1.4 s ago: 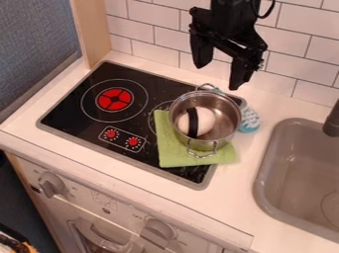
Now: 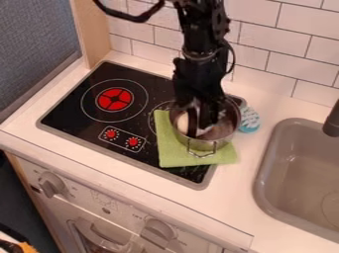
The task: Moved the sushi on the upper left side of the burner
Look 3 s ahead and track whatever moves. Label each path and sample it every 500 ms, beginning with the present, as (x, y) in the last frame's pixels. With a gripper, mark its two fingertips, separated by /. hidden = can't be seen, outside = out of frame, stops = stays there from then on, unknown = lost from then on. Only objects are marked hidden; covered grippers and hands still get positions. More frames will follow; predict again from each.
white toy sushi with black band: (196, 122) (194, 122) (191, 120) (193, 64) (153, 35) (124, 58) (118, 67)
black robot gripper: (182, 107)/(206, 127) (185, 110)/(201, 126) (185, 111)/(197, 126) (187, 52)/(198, 65) (146, 24)/(158, 36) (116, 50)/(129, 60) (103, 60)/(122, 70)

